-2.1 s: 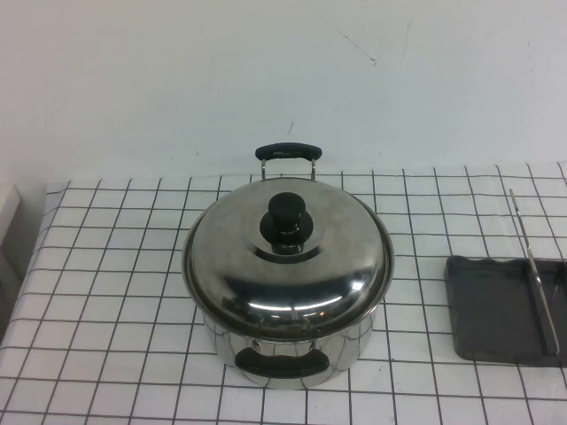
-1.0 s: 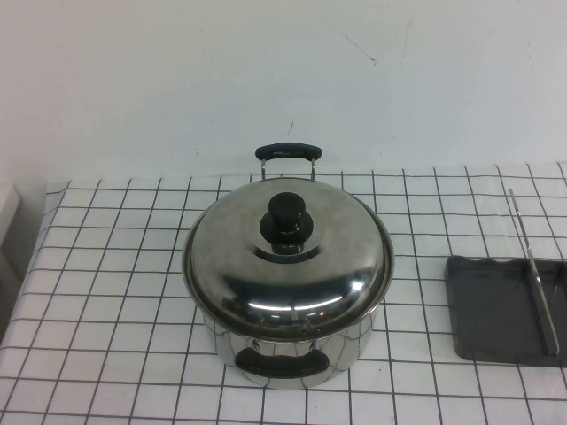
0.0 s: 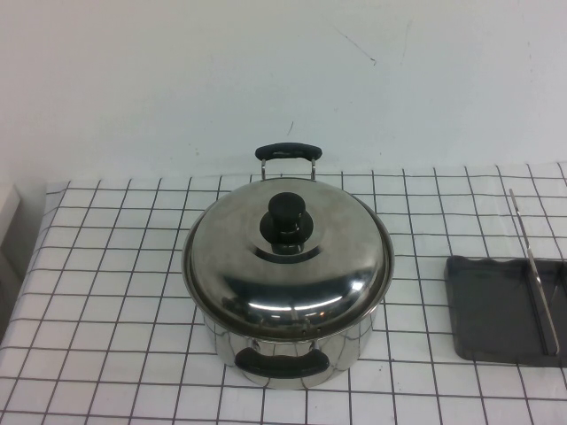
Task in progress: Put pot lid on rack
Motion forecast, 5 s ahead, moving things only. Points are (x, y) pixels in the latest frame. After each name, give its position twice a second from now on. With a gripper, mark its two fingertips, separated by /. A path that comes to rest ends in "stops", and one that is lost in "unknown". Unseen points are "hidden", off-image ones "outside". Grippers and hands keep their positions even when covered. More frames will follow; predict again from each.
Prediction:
steel pot lid with black knob: (287, 254) (287, 254) (287, 254) (287, 254) (287, 254) (287, 254) (287, 254) (287, 254) (290, 247) (305, 214) (347, 211)
robot's left gripper: outside outside outside outside (39, 251)/(40, 252) (235, 200)/(296, 229) (289, 190)/(346, 222) (271, 172)/(329, 193) (290, 190)/(317, 198) (296, 137)/(325, 148) (304, 95)/(330, 95)

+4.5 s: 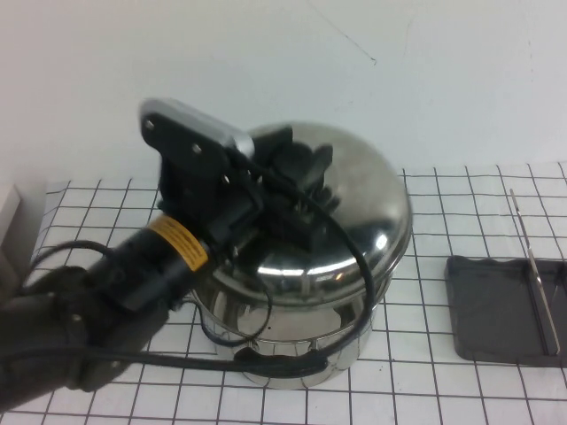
steel pot lid with black knob: (305, 214) (347, 211) (382, 211) (387, 220) (388, 224) (383, 208) (387, 208) (401, 197) (452, 167) (469, 161) (551, 137)
robot's left gripper: (296, 137)/(325, 148) (304, 95)/(330, 95) (357, 128)/(381, 138) (364, 139)/(387, 149) (356, 134)/(379, 140) (339, 121)/(359, 119) (340, 122)/(358, 119) (351, 107)/(370, 105) (383, 114)/(405, 121) (345, 103)/(383, 123) (305, 142)/(309, 146)
robot's right gripper: outside outside outside outside outside (548, 201)/outside (504, 145)/(515, 172) (479, 144)/(486, 167) (470, 151)/(471, 156) (472, 158)/(475, 158) (565, 157)/outside

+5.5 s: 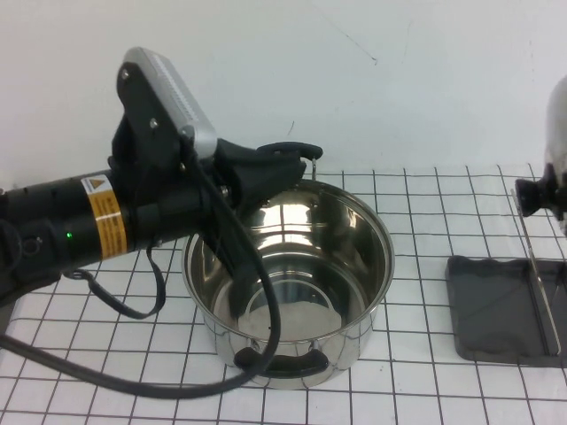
steel pot lid with black knob: (565, 177) (563, 197) (555, 226) (565, 243) stops
robot's left gripper: (302, 169)/(302, 170) (299, 198)/(299, 198) (299, 201)/(299, 201) (298, 218)/(298, 218) (275, 202)/(275, 202) (150, 228)/(150, 228) outside outside/(0, 389) outside outside outside
robot's right gripper: outside (557, 194)/(565, 192) (546, 200)/(558, 198) (539, 208)/outside outside outside outside outside outside outside outside

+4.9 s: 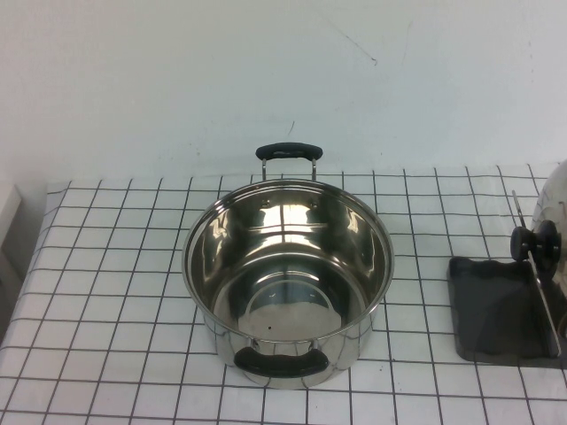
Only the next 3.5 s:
robot's left gripper: outside outside outside outside (42, 408)/(43, 408) outside outside outside

